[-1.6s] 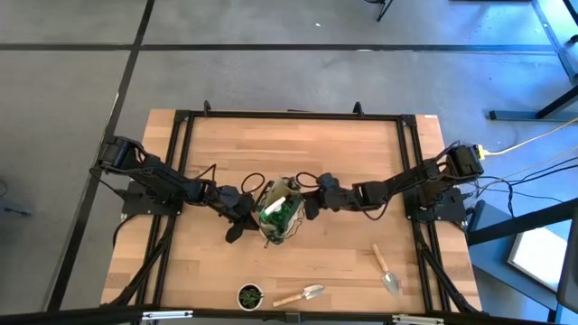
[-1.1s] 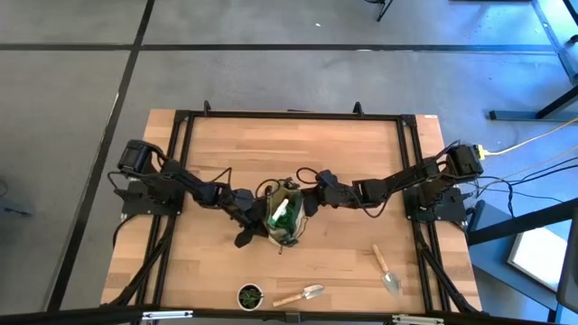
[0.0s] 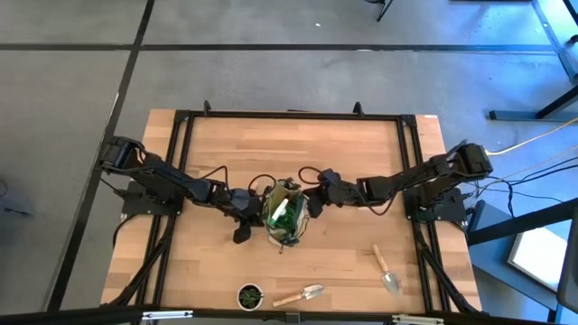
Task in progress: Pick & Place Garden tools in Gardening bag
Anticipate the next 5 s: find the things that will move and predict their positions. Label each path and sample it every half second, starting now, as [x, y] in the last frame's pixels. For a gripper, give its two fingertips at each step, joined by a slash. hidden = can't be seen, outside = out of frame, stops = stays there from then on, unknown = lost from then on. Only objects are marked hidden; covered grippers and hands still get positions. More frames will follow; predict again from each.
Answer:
robot's left gripper: [264, 226]/[264, 226] [261, 219]/[261, 219] [254, 214]/[254, 214] [253, 209]/[253, 209] [255, 197]/[255, 197] [256, 193]/[256, 193] [263, 189]/[263, 189] [266, 187]/[266, 187] [264, 198]/[264, 199] [256, 215]/[256, 215] [249, 230]/[249, 230]
robot's right gripper: [303, 192]/[303, 192] [310, 190]/[310, 190] [314, 199]/[314, 199] [316, 215]/[316, 215] [321, 233]/[321, 233] [327, 241]/[327, 241] [332, 241]/[332, 241] [324, 245]/[324, 245] [313, 239]/[313, 239] [312, 244]/[312, 244] [310, 246]/[310, 245]

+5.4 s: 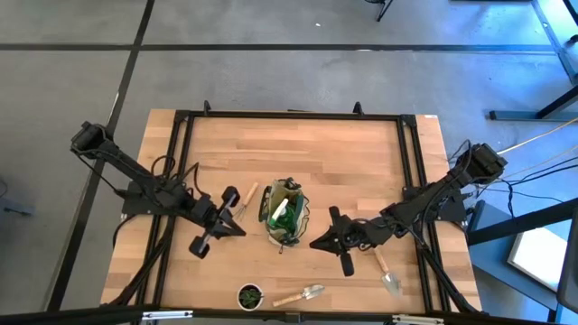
robot's left gripper: [245, 235]/[245, 235] [247, 239]/[247, 239] [256, 207]/[256, 207] [240, 213]/[240, 213] [239, 206]/[239, 207] [238, 202]/[238, 203] [234, 199]/[235, 203] [243, 194]/[243, 198] [244, 186]/[243, 190] [250, 183]/[248, 187] [247, 193]/[245, 194]
robot's right gripper: [310, 246]/[310, 245] [307, 247]/[307, 246] [306, 246]/[306, 245] [304, 222]/[304, 221] [306, 232]/[306, 232] [309, 239]/[310, 238] [309, 241]/[310, 240] [307, 242]/[307, 241] stops

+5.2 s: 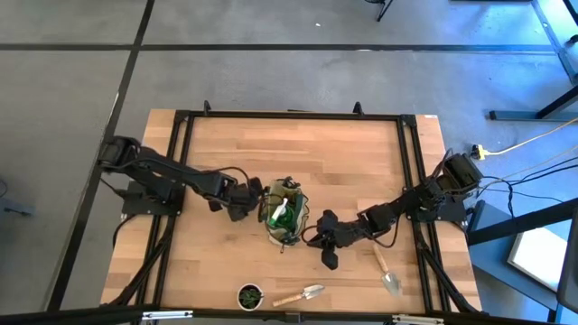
small hand rake with wooden handle: hidden hidden hidden hidden hidden hidden [246, 202] hidden hidden hidden [250, 184]
robot's left gripper: [246, 195]/[244, 195] [255, 191]/[254, 191] [254, 192]/[253, 193] [252, 194]/[246, 196] [252, 196]/[244, 197] [251, 193]/[243, 195] [248, 194]/[242, 198] [244, 197]/[242, 200] [243, 201]/[242, 204] [233, 193]/[232, 196] [247, 183]/[247, 186]

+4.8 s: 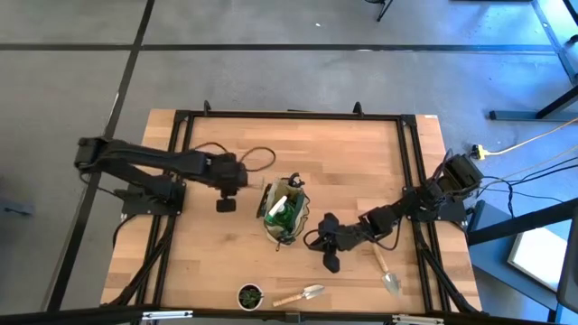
small hand rake with wooden handle: [252, 186] [247, 181] [244, 184] [247, 188] [258, 192] [268, 197] [270, 198] [268, 196] stops
robot's left gripper: [239, 186]/[239, 189] [246, 186]/[246, 189] [246, 185]/[245, 188] [250, 189]/[250, 192] [266, 196]/[265, 199] [272, 198]/[272, 202] [279, 203]/[279, 206] [275, 199]/[275, 202] [273, 192]/[273, 196] [271, 198]/[270, 202] [271, 200]/[271, 203]

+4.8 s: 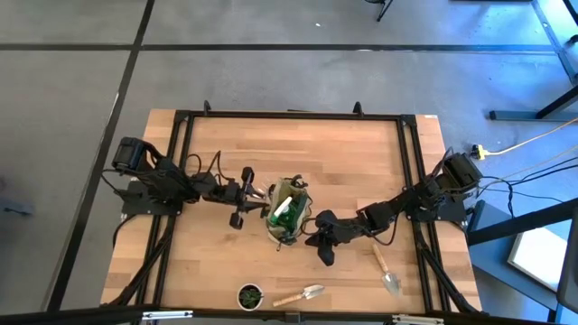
robot's left gripper: [270, 201]/[269, 204] [273, 201]/[272, 205] [274, 195]/[274, 198] [276, 200]/[275, 203] [273, 201]/[272, 205] [273, 198]/[272, 206] [273, 197]/[272, 204] [270, 193]/[269, 201] stops

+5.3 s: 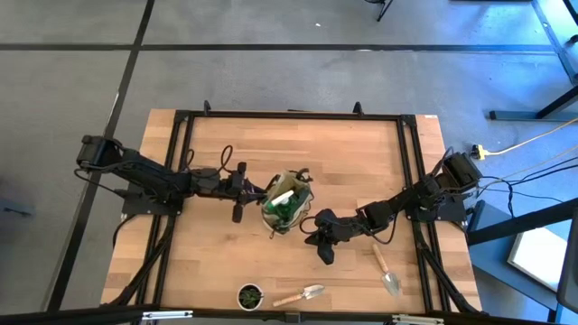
robot's left gripper: [267, 194]/[267, 196] [268, 190]/[268, 196] [268, 184]/[268, 192] [268, 178]/[269, 185] [262, 160]/[262, 162] [257, 167]/[257, 167] [255, 164]/[255, 164] [243, 165]/[243, 165] [245, 188]/[245, 188] [256, 194]/[256, 194] [275, 211]/[275, 211]
robot's right gripper: [305, 242]/[305, 241] [305, 242]/[306, 241] [305, 242]/[306, 241] [306, 243]/[306, 242] [311, 224]/[312, 224] [315, 215]/[315, 215] [315, 215]/[315, 215] [315, 212]/[315, 212] [312, 206]/[312, 206] [309, 201]/[309, 201] [309, 197]/[309, 197]

